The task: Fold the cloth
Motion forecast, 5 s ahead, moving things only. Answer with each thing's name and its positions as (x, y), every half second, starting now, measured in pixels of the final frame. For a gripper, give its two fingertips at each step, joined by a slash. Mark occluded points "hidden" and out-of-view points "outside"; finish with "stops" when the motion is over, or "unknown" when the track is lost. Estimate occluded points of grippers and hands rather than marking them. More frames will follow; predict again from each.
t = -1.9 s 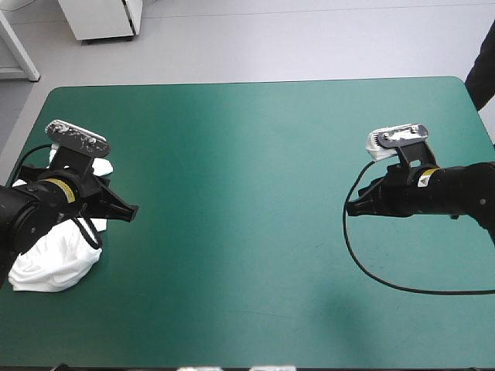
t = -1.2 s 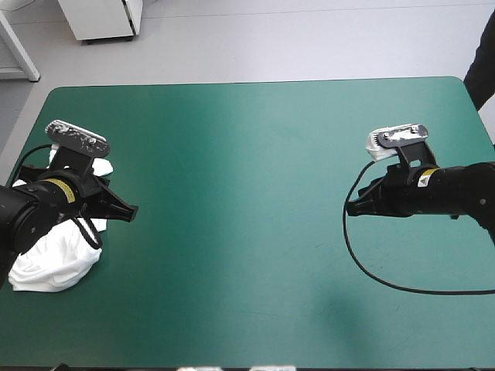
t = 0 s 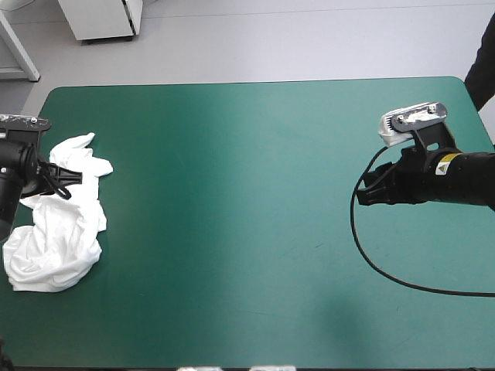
white T-shirt: (60, 223) (60, 223) (60, 223) (62, 222) (120, 208) (216, 223) (244, 230) stops
left gripper: (34, 175)/(49, 176) (51, 173)/(73, 168) (56, 198)/(82, 192) (74, 193)/(81, 192) (159, 187)/(165, 187) (251, 218)/(256, 222) (272, 233)/(280, 232) (229, 210)/(246, 190) (150, 177)/(164, 153) (167, 194)/(183, 177) (184, 212)/(203, 201)
right gripper: (365, 180)/(367, 175) (363, 181)/(364, 175) (366, 182)/(367, 176) (360, 187)/(362, 181) (361, 187)/(363, 181) (363, 186)/(364, 180) (369, 186)/(371, 178) (381, 183)/(387, 172) (380, 184)/(385, 172) (377, 187)/(376, 168) (375, 189)/(367, 165)

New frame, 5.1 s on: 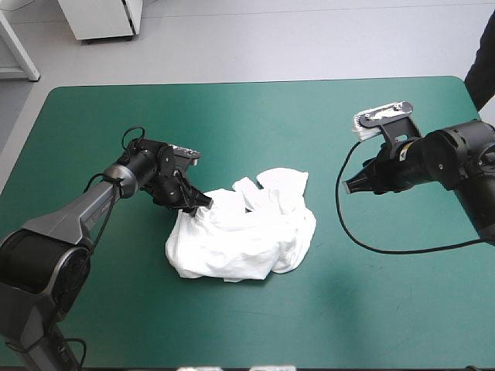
white T-shirt: (244, 229) (244, 229) (244, 229) (244, 229) (244, 229) (242, 229) (240, 219) (254, 178) (251, 163) (235, 240) (254, 234)
left gripper: (188, 216)/(207, 206) (191, 216)/(197, 212) (191, 216)/(196, 213) (191, 216)/(196, 213) (191, 216)/(196, 213) (188, 214)/(193, 211) (167, 193)/(171, 191) (118, 142)/(121, 136) (26, 106)/(29, 99) (30, 191)/(34, 185) (116, 177)/(119, 170)
right gripper: (374, 190)/(365, 164) (373, 192)/(360, 165) (335, 202)/(325, 179) (309, 224)/(302, 203) (309, 233)/(302, 218) (308, 232)/(304, 228) (316, 209)/(312, 205) (363, 125)/(362, 118) (457, 74)/(461, 62) (427, 193)/(431, 181) (360, 196)/(360, 190)

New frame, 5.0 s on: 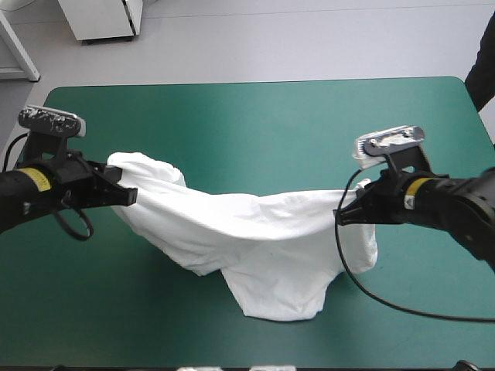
white T-shirt: (254, 233) (249, 225) stops
left gripper: (118, 176)/(121, 170) (150, 137)/(154, 133) (159, 147)/(164, 144) (152, 164)/(170, 145) (168, 197)/(173, 159) (236, 285)/(202, 204) (246, 323)/(225, 260) (269, 318)/(252, 269) (270, 294)/(267, 288) stops
right gripper: (358, 196)/(358, 190) (315, 178)/(312, 174) (297, 176)/(294, 171) (307, 176)/(294, 156) (346, 168)/(333, 142) (413, 179)/(400, 148) (402, 178)/(390, 146) (382, 176)/(366, 147) (338, 180)/(325, 157) (325, 189)/(315, 171) (321, 198)/(313, 186)

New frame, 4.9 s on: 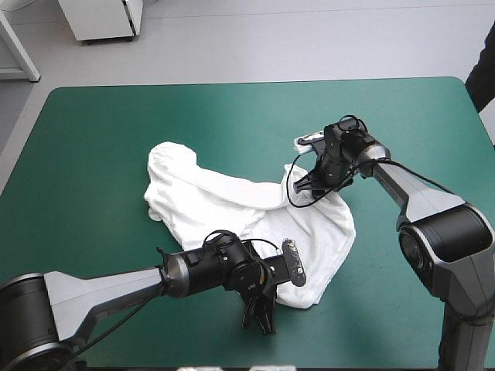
white T-shirt: (250, 226) (248, 225) (233, 202) (252, 176) (236, 155) (242, 126) (248, 97) (259, 63) (276, 52) (271, 116) (260, 170)
left gripper: (270, 294)/(267, 288) (267, 291)/(264, 286) (218, 251)/(216, 245) (199, 190)/(201, 184) (81, 84)/(78, 75) (103, 52)/(101, 46) (128, 20)/(128, 18) (145, 0)/(145, 0) (179, 12)/(182, 6) (175, 99)/(177, 94) (161, 222)/(165, 218)
right gripper: (322, 198)/(312, 183) (319, 197)/(315, 192) (339, 148)/(335, 143) (365, 85)/(366, 79) (412, 40)/(411, 29) outside outside outside (366, 6)/(366, 1) (364, 126)/(364, 120) (363, 236)/(361, 230)

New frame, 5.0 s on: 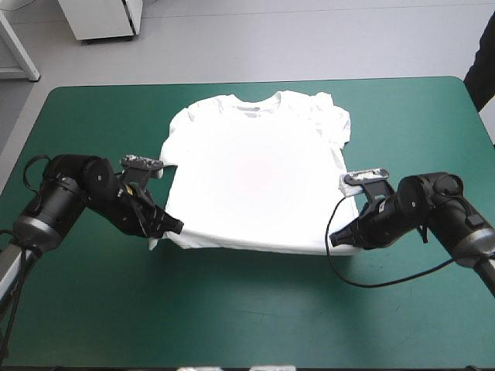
white T-shirt: (259, 175) (260, 202) (262, 230) stops
left gripper: (160, 234)/(164, 230) (160, 282)/(164, 278) (155, 314)/(171, 301) (155, 301)/(172, 277) (140, 226)/(152, 198) (150, 225)/(169, 210) (161, 227)/(186, 224) (169, 226)/(194, 230) (184, 227)/(194, 228) (189, 227)/(193, 228) (189, 227)/(193, 228)
right gripper: (363, 246)/(360, 240) (369, 288)/(366, 283) (375, 318)/(365, 305) (380, 305)/(365, 278) (384, 221)/(373, 192) (374, 207)/(364, 180) (365, 196)/(354, 169) (360, 191)/(349, 165) (349, 195)/(338, 172) (356, 200)/(337, 198) (349, 203)/(340, 204)

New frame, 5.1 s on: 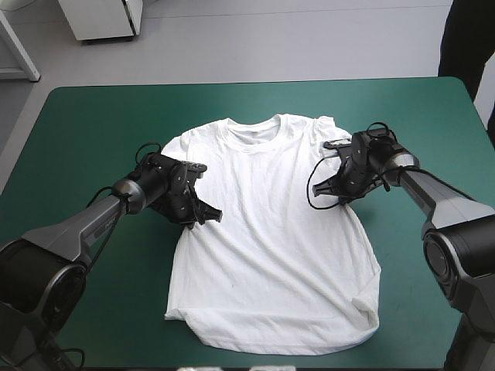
white T-shirt: (263, 233) (254, 218) (245, 204) (241, 165) (259, 155) (262, 113) (263, 134) (265, 172) (266, 205) (267, 210) (268, 213)
left gripper: (189, 227)/(193, 228) (168, 188)/(172, 186) (146, 148)/(150, 145) (128, 104)/(131, 99) (148, 82)/(152, 77) (166, 44)/(170, 39) (173, 104)/(177, 99) (177, 189)/(182, 185) (179, 257)/(185, 252) (166, 249)/(177, 232) (157, 243)/(172, 218)
right gripper: (346, 203)/(341, 203) (350, 171)/(347, 169) (355, 139)/(353, 134) (355, 94)/(354, 88) (348, 63)/(349, 57) (350, 27)/(350, 22) (352, 90)/(352, 85) (355, 177)/(352, 173) (359, 247)/(354, 242) (372, 238)/(363, 221) (380, 233)/(368, 206)

